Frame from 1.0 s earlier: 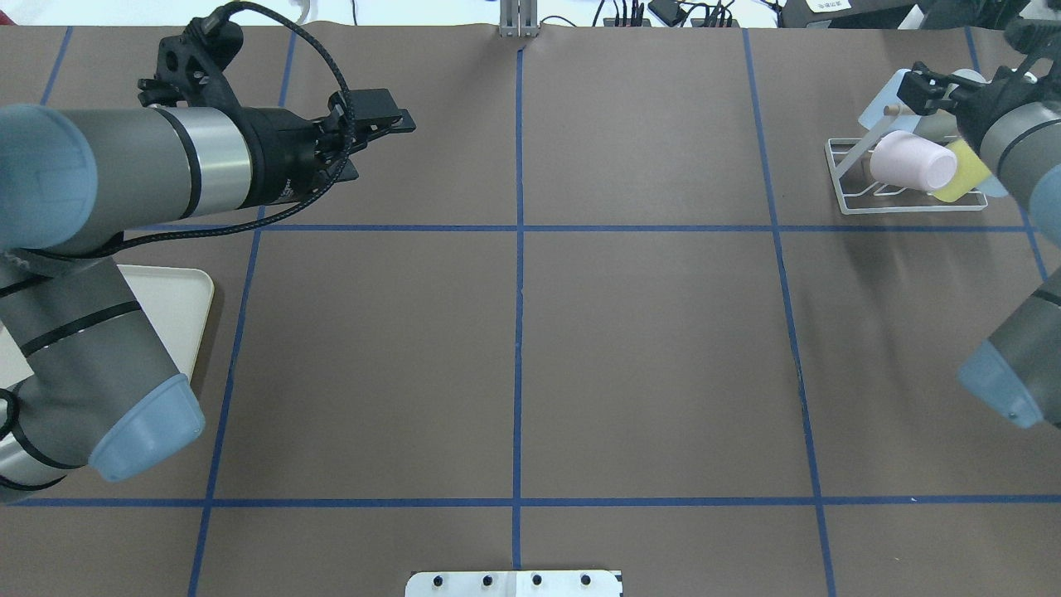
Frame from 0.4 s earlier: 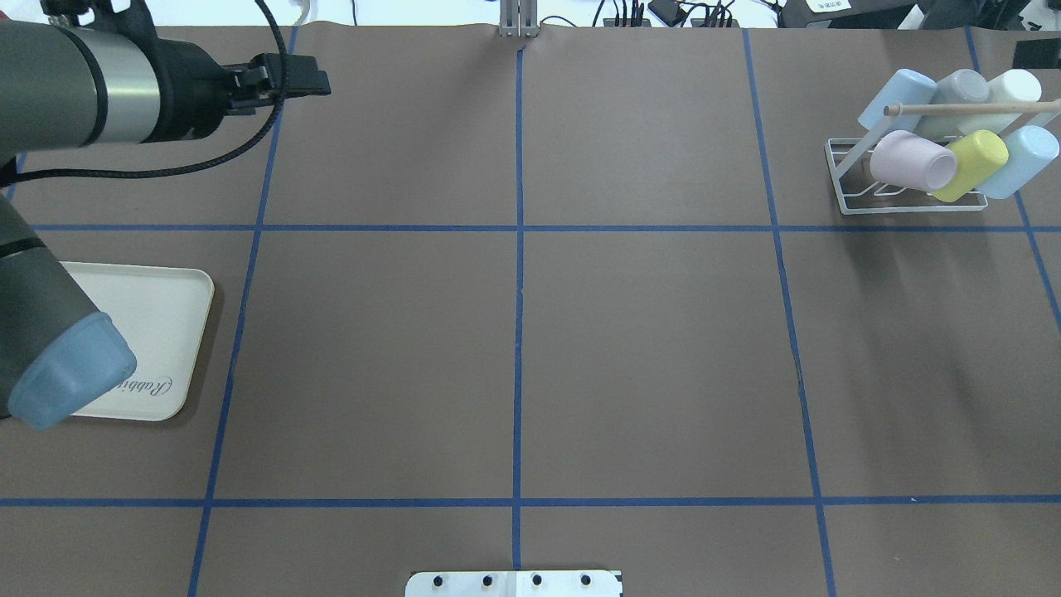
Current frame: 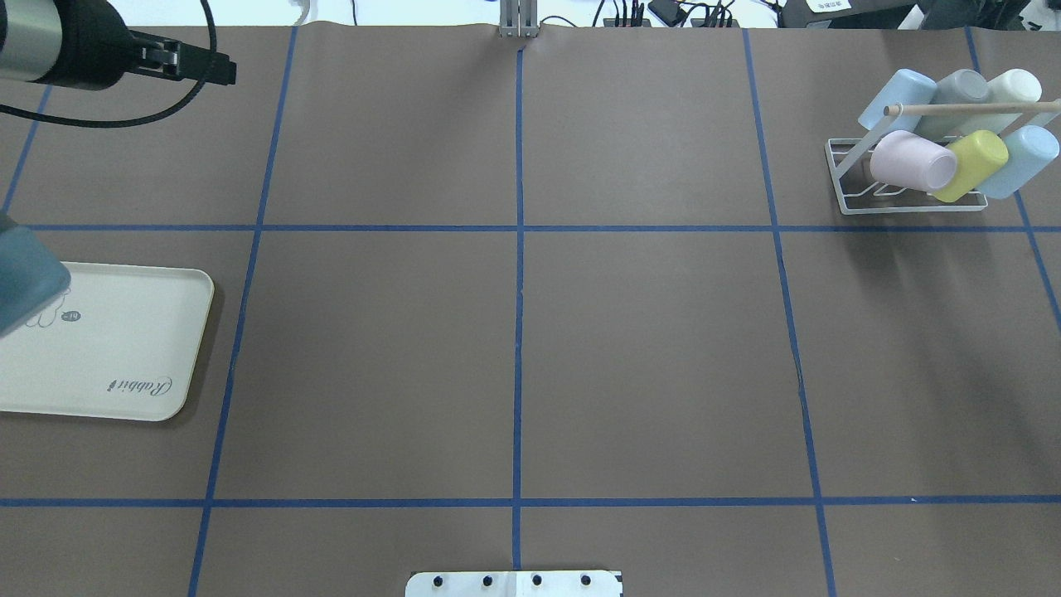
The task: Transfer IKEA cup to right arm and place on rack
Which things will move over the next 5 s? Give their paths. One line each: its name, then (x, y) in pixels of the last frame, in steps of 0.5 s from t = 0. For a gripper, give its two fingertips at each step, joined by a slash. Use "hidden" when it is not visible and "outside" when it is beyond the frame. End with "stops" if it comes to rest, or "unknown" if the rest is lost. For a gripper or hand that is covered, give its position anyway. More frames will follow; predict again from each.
robot's left gripper: (154, 57)/(230, 72) (13, 4)/(80, 43) outside outside outside outside outside outside outside outside outside

